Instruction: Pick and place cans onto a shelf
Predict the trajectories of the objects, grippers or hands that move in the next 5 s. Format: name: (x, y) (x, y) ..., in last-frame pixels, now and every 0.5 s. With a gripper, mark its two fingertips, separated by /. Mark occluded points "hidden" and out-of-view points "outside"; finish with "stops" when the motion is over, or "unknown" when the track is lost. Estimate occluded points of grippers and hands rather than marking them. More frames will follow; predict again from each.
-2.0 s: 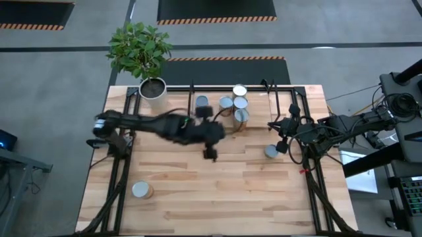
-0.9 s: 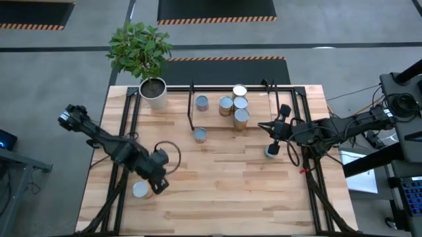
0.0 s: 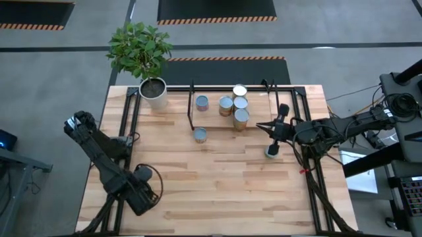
robot's left gripper: (135, 188)/(146, 197) (134, 185)/(147, 194) (133, 184)/(148, 194) (135, 186)/(149, 196) (134, 184)/(148, 194) (135, 183)/(148, 193) (136, 185)/(147, 193) (159, 182)/(168, 194) (193, 163)/(195, 179) (212, 138)/(211, 154) (218, 116)/(217, 130)

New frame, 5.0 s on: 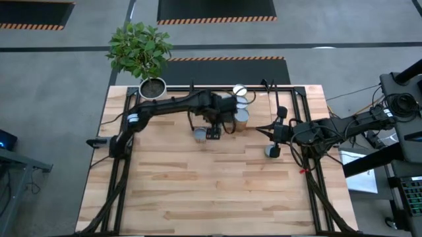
robot's left gripper: (218, 116)/(217, 130) (219, 111)/(218, 124) (222, 109)/(221, 123) (223, 107)/(222, 121) (226, 121)/(223, 136) (219, 131)/(218, 146) (206, 114)/(210, 128) (193, 108)/(198, 122) stops
robot's right gripper: (256, 129)/(256, 129) (256, 128)/(256, 128) (256, 128)/(256, 128) (257, 128)/(257, 128) (257, 129)/(257, 129) (257, 129)/(257, 129) (242, 119)/(242, 119) (221, 111)/(221, 111) (217, 111)/(217, 111) (221, 114)/(221, 114) (223, 115)/(223, 115)

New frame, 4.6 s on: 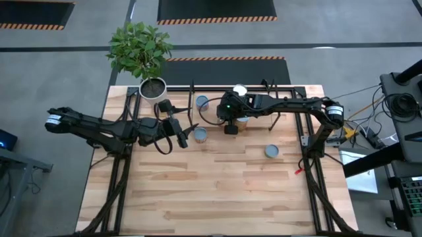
robot's left gripper: (192, 108)/(198, 122) (192, 108)/(198, 122) (192, 108)/(198, 122) (192, 108)/(198, 122) (192, 110)/(198, 124) (192, 124)/(196, 137) (195, 140)/(200, 152) (194, 137)/(202, 146) (195, 136)/(204, 143) (196, 135)/(205, 141) (200, 143)/(207, 150)
robot's right gripper: (221, 114)/(221, 114) (223, 115)/(223, 115) (224, 113)/(224, 113) (226, 113)/(226, 113) (235, 145)/(235, 145) (237, 156)/(237, 156) (238, 151)/(238, 151) (244, 144)/(244, 144) stops

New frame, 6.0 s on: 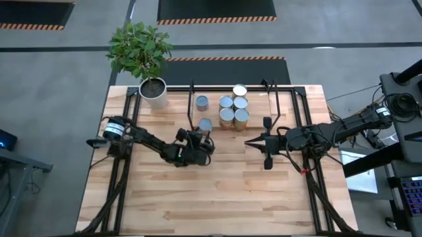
robot's left gripper: (200, 127)/(209, 132) (198, 122)/(207, 126) (197, 121)/(208, 126) (203, 128)/(212, 135) (203, 121)/(206, 127) (205, 122)/(205, 122) (205, 121)/(205, 122) (207, 120)/(207, 120) (205, 122)/(205, 122) (207, 118)/(207, 118) (204, 129)/(204, 129)
robot's right gripper: (245, 142)/(245, 142) (245, 143)/(245, 143) (245, 143)/(245, 143) (245, 143)/(245, 143) (251, 140)/(251, 140) (256, 139)/(256, 139) stops

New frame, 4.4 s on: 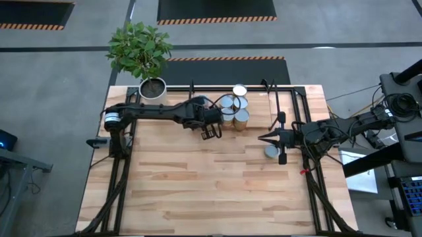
robot's left gripper: (207, 117)/(207, 117) (205, 129)/(205, 129) (202, 123)/(202, 123) (205, 115)/(205, 115) (206, 111)/(206, 111) (206, 116)/(206, 116) (207, 116)/(207, 116) (208, 127)/(208, 127) (202, 123)/(202, 123) (207, 116)/(207, 116) (202, 116)/(202, 116)

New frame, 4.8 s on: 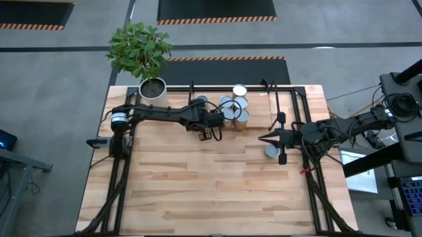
robot's left gripper: (204, 117)/(204, 117) (205, 116)/(205, 116) (205, 116)/(205, 116) (202, 116)/(202, 116) (208, 120)/(208, 120) (211, 144)/(211, 144) (191, 136)/(191, 136) stops
robot's right gripper: (258, 139)/(258, 139) (258, 139)/(258, 139) (259, 139)/(259, 139) (258, 139)/(258, 139) (258, 139)/(258, 138) (258, 139)/(258, 139) (258, 155)/(258, 155) (278, 156)/(278, 156) (271, 158)/(272, 152) (270, 158)/(270, 152) (270, 156)/(270, 155)

